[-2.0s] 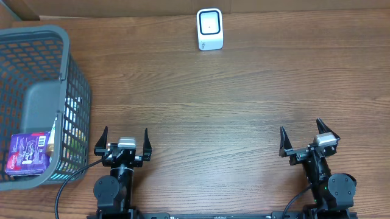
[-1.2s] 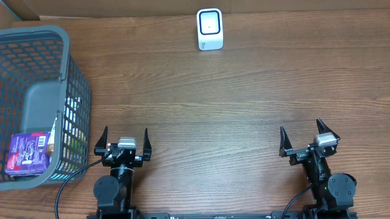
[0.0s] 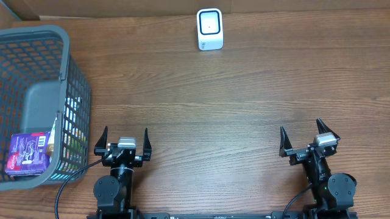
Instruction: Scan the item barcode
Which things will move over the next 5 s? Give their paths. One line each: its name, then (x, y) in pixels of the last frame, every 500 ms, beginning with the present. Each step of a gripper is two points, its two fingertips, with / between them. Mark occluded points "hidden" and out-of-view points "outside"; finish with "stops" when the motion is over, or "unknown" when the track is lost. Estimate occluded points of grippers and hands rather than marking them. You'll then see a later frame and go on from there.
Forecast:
robot's left gripper: (108, 128)/(142, 130) (108, 128)/(141, 130) (102, 125)/(137, 125) (96, 103)/(134, 104) (91, 81)/(131, 84) (93, 78)/(133, 81) (40, 97)/(78, 77) outside/(21, 97) (22, 123)/(39, 97) (42, 114)/(59, 97) (56, 128)/(70, 115)
robot's right gripper: (282, 127)/(316, 120) (282, 127)/(316, 120) (285, 127)/(319, 120) (293, 125)/(330, 116) (290, 103)/(326, 94) (286, 81)/(321, 76) (278, 85)/(311, 80) (277, 89)/(309, 87) stops

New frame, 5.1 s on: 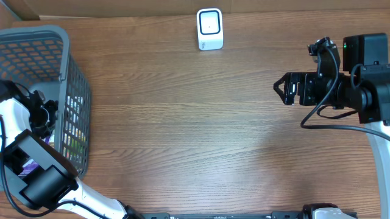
white tube with gold cap: (63, 123) (58, 119) (45, 103) (56, 83) (67, 80) (65, 105) stops
robot's left gripper: (57, 128)/(69, 117) (62, 121)/(62, 121) (33, 101)/(33, 101) (13, 57)/(14, 57) (0, 84)/(20, 68) (24, 91)/(41, 77) (47, 102)/(60, 90) (51, 105)/(63, 94) (42, 100)/(54, 88) (32, 94)/(41, 85) (14, 114)/(30, 92)

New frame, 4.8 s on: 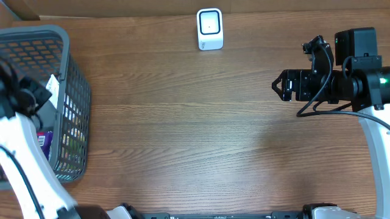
white tube with gold cap: (63, 103) (63, 103) (62, 103) (61, 103) (34, 85) (74, 53) (178, 69) (232, 98) (239, 109) stops
robot's left gripper: (26, 107)/(38, 92) (33, 118)/(47, 97) (51, 111)/(67, 93) (69, 111)/(69, 111) (44, 93)/(45, 93) (57, 57)/(58, 56) (181, 81)/(182, 81) (232, 110)/(233, 110) (223, 114)/(239, 113) (130, 57)/(151, 50) (5, 119)/(22, 94)
robot's right gripper: (273, 86)/(302, 86) (273, 87)/(302, 87) (273, 88)/(302, 87) (273, 88)/(302, 88) (273, 88)/(302, 88) (273, 88)/(302, 88) (273, 88)/(302, 88) (273, 90)/(302, 89) (274, 91)/(305, 91) stops

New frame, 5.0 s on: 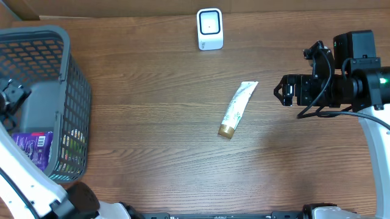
purple and pink liner pack: (27, 153) (27, 153) (27, 153) (28, 153) (29, 151) (18, 116) (71, 87) (153, 90) (193, 112) stops
robot's left gripper: (5, 119)/(22, 94) (35, 144)/(47, 123) (26, 145)/(39, 122) (31, 152)/(45, 128) (36, 142)/(37, 142) (14, 110)/(14, 110) (29, 40)/(29, 40) (158, 55)/(158, 55) (167, 68)/(173, 68) (62, 80)/(83, 67) (18, 126)/(29, 108)

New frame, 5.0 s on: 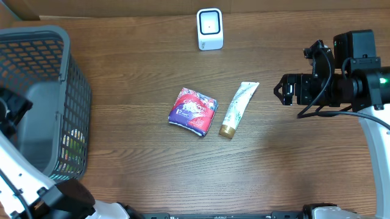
white tube with gold cap: (238, 109) (238, 109) (238, 109) (238, 109) (238, 109) (238, 109) (238, 109) (238, 109) (238, 109) (238, 109) (248, 109)
purple and pink liner pack: (193, 112) (193, 112) (193, 112) (193, 112) (193, 112) (193, 112) (193, 112) (193, 112) (193, 112) (193, 112) (209, 115)
green snack pouch: (72, 145) (72, 146) (74, 150) (73, 151) (41, 128) (63, 80) (135, 85) (165, 84) (165, 83) (164, 82) (179, 93)
robot's left gripper: (18, 126)/(29, 108) (52, 143)/(62, 127) (65, 160)/(80, 134) (72, 146)/(73, 145) (38, 123)/(38, 122) (55, 73)/(55, 73) (148, 73)/(148, 73) (164, 95)/(164, 95) (155, 78)/(171, 80) (159, 85)/(165, 87) (165, 105)/(165, 105)

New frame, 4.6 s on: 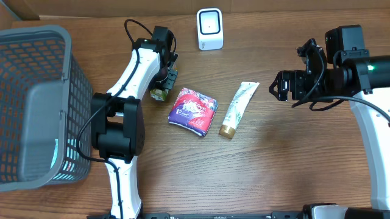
white tube with gold cap: (238, 109) (249, 109) (260, 108) stops
purple and pink liner pack: (193, 112) (212, 115) (230, 119) (235, 120) stops
green snack pouch: (164, 82) (182, 95) (199, 107) (200, 111) stops
robot's left gripper: (161, 87)/(162, 87) (169, 106)/(169, 106) (206, 113)/(206, 113) (190, 116)/(204, 116) (166, 56)/(182, 56) (14, 105)/(39, 84) (21, 151)/(40, 119) (48, 166)/(63, 138) (58, 169)/(75, 145) (58, 152)/(59, 152) (50, 158)/(68, 138)

